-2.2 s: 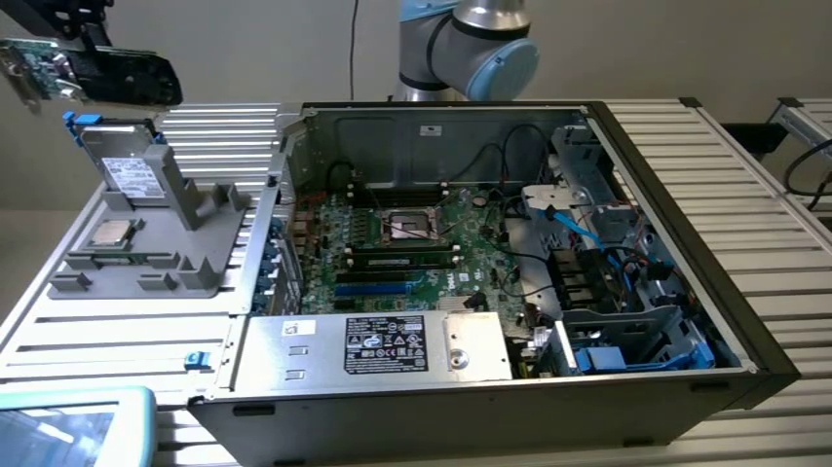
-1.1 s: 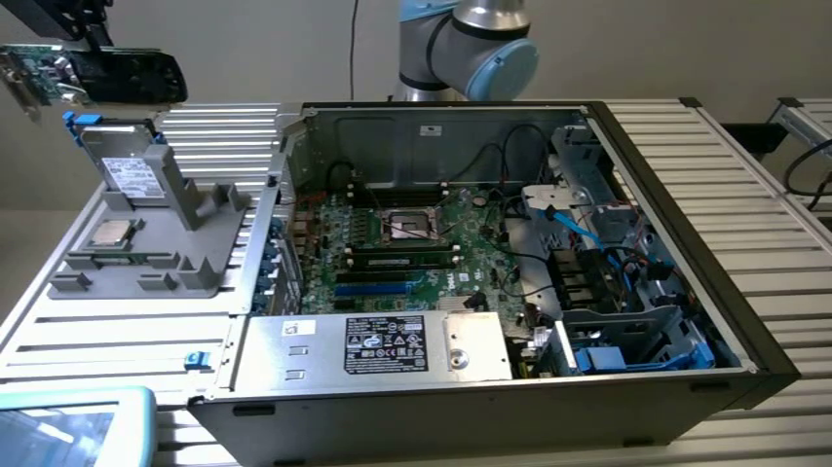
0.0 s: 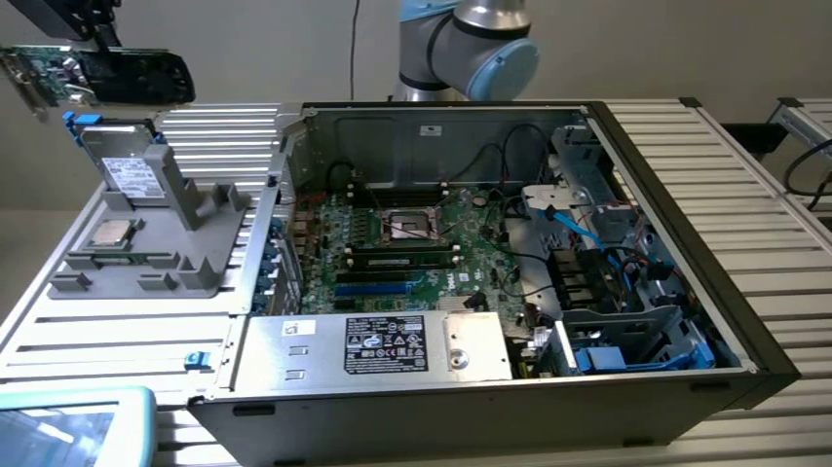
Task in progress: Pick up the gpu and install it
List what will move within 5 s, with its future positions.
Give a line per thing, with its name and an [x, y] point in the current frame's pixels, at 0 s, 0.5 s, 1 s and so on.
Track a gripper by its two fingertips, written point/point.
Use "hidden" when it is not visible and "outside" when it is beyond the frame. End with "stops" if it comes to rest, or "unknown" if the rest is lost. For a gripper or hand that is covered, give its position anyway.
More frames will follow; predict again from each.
green and black graphics card: [99, 75] [108, 76] [117, 77] [127, 78] [142, 79] [160, 80] [179, 82] [198, 85] [216, 88] [235, 91] [252, 93]
gripper: [113, 65]/[105, 73] [126, 65]/[119, 74] [136, 66]/[129, 75] [142, 66]/[136, 75] [155, 66]/[149, 75] [174, 69]/[169, 78] [194, 71]/[189, 80] [213, 74]/[209, 83] [231, 76]/[227, 86] [249, 78]/[246, 88] [267, 81]/[264, 90]

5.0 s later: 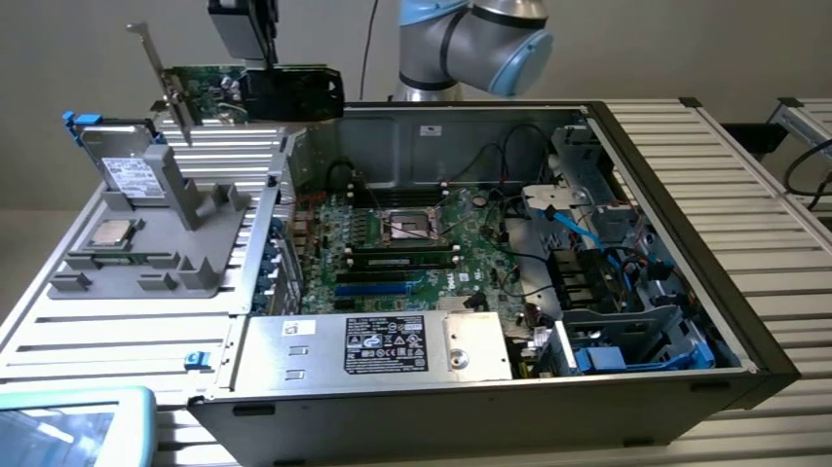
green and black graphics card: [252, 93] [264, 95] [275, 97] [289, 99] [307, 101] [318, 102] [327, 102] [335, 104] [343, 105] [350, 107] [356, 108]
gripper: [267, 81]/[264, 90] [281, 83]/[278, 92] [289, 84]/[286, 94] [305, 87]/[303, 97] [323, 88]/[321, 99] [335, 89]/[334, 100] [341, 89]/[341, 100] [344, 91]/[343, 101] [361, 93]/[361, 104] [368, 94]/[368, 105] [368, 94]/[368, 105]

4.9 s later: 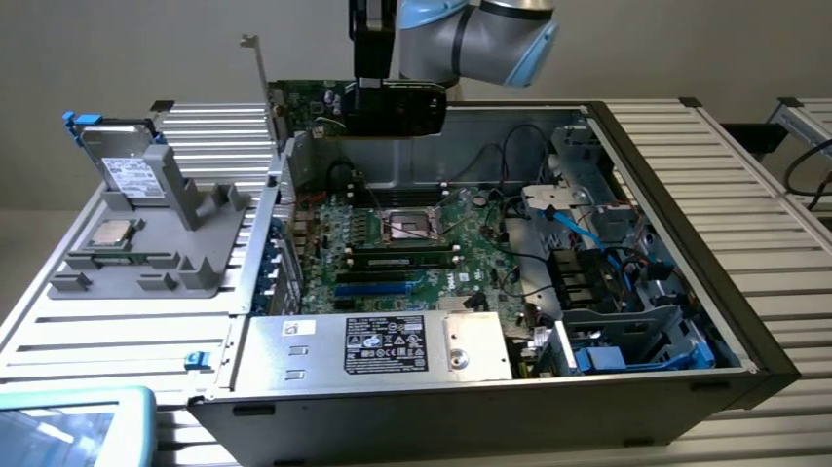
green and black graphics card: [356, 108] [356, 108] [357, 111] [358, 117] [358, 125] [359, 134] [360, 143] [360, 151] [361, 160] [364, 167] [366, 173]
gripper: [368, 94]/[368, 105] [368, 94]/[368, 105] [369, 96]/[369, 107] [369, 104]/[369, 115] [369, 113]/[370, 124] [370, 121]/[370, 132] [371, 135]/[371, 147] [371, 142]/[371, 153] [372, 146]/[372, 158] [375, 158]/[375, 171] [380, 165]/[381, 177]

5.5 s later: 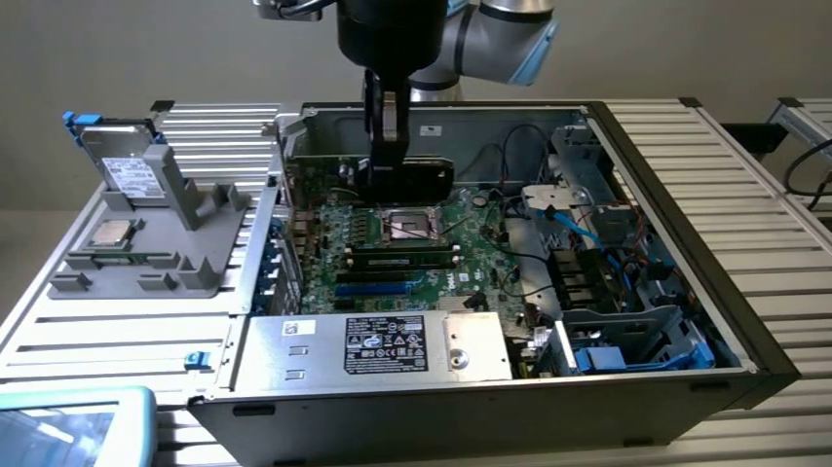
green and black graphics card: [369, 179] [370, 189] [371, 199] [372, 209] [373, 223] [374, 233] [375, 232] [374, 233] [376, 233] [375, 234] [372, 238]
gripper: [380, 167]/[381, 180] [381, 178]/[382, 191] [381, 188]/[382, 201] [382, 198]/[383, 211] [382, 205]/[383, 219] [384, 222]/[385, 235] [387, 222]/[388, 234] stops

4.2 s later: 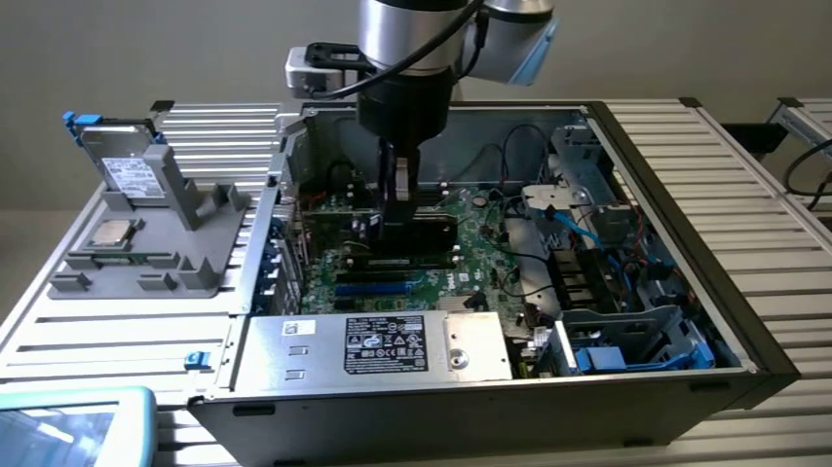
green and black graphics card: [377, 232] [374, 236] [370, 240] [368, 243] [367, 247] [367, 250] [366, 253] [365, 257] stops
gripper: [390, 222]/[391, 234] [395, 222]/[396, 234] [386, 228]/[387, 239] [380, 233]/[381, 244] [380, 237]/[381, 248] [380, 242]/[381, 254] [380, 243]/[380, 255] [379, 247]/[379, 258] stops

